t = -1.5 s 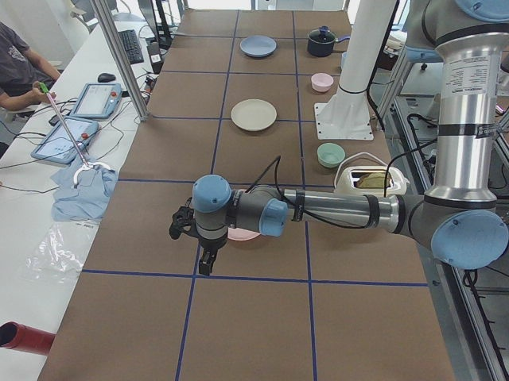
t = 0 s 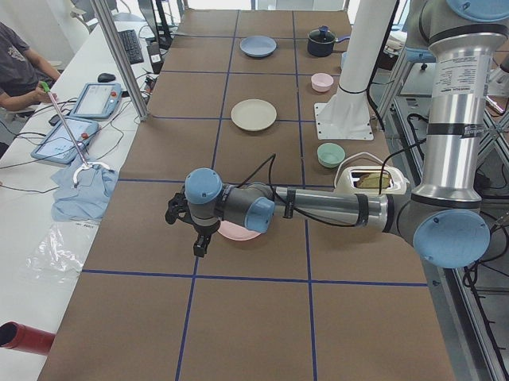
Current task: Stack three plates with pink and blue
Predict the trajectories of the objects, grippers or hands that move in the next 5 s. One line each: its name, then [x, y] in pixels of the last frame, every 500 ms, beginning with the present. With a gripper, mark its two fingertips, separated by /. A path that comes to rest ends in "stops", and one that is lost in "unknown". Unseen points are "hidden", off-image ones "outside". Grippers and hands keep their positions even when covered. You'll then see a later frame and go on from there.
pink plate: [241, 215] [241, 215] [241, 215] [241, 215] [242, 213] [243, 212] [240, 200] [233, 178] [225, 156] [232, 130] [240, 117]
robot's left gripper: [204, 251]/[214, 226] [222, 250]/[226, 225] [236, 250]/[237, 227] [244, 247]/[244, 227] [246, 241]/[246, 234] [246, 239]/[246, 235] [247, 230]/[247, 228] [242, 205]/[242, 204] [235, 174]/[235, 173] [243, 145]/[242, 144] [252, 130]/[251, 129]
robot's right gripper: outside outside outside outside outside outside outside [261, 4]/outside [259, 16]/[259, 10] [261, 26]/[261, 21] [263, 33]/[262, 26]

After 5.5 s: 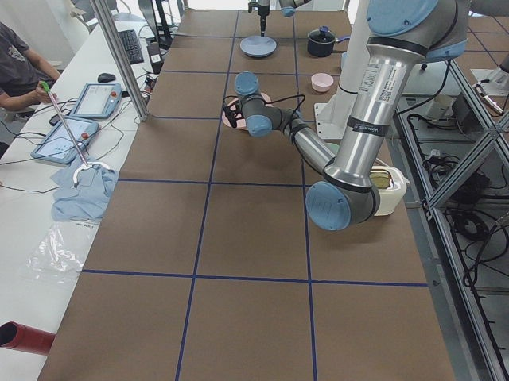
pink plate: [247, 110] [250, 109] [254, 108] [257, 107] [255, 109] [254, 111] stops
blue plate: [258, 46] [260, 47] [262, 48] [263, 48] [261, 44] [258, 41] [253, 41] [248, 44] [251, 62] [254, 80] [256, 94]
robot's left gripper: [256, 124]/[255, 123] [256, 124]/[256, 123] [262, 123]/[261, 122] [266, 121]/[265, 120] [265, 120]/[265, 119] [263, 121]/[260, 116] [257, 126]/[249, 110] [247, 135]/[241, 118] [241, 145]/[236, 127] [235, 152]/[231, 134] [235, 155]/[230, 137]
robot's right gripper: [264, 35]/[263, 29] [264, 38]/[264, 32] [265, 39]/[264, 35] [264, 38]/[264, 38] [262, 34]/[262, 34] [260, 29]/[260, 29] [256, 25]/[256, 25] [251, 31]/[251, 31] [251, 49]/[251, 49] [255, 69]/[255, 69] [258, 80]/[258, 80]

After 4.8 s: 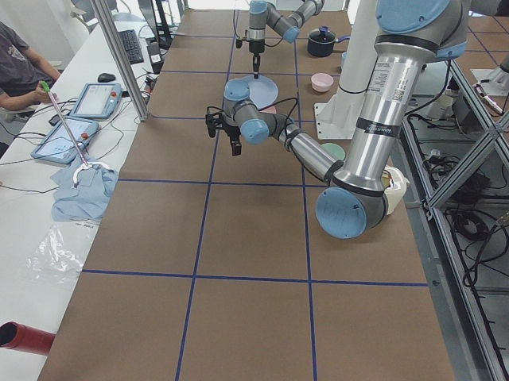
blue plate: [256, 91] [255, 99] [254, 107] stops
robot's left gripper: [235, 154]/[231, 137] [235, 156]/[230, 138] [234, 157]/[230, 139] [234, 158]/[230, 140] [227, 168]/[225, 150] [212, 200]/[218, 180] [192, 246]/[205, 224] [192, 261]/[204, 236] [207, 276]/[217, 249] [222, 281]/[227, 253] [225, 279]/[229, 251]
robot's right gripper: [257, 76]/[257, 76] [257, 84]/[257, 84] [256, 87]/[256, 87] [255, 88]/[256, 84] [243, 70]/[246, 63] [240, 42]/[240, 33] [248, 18]/[245, 10] [252, 8]/[249, 1] [259, 8]/[256, 1] [261, 11]/[260, 4] [261, 9]/[261, 3]

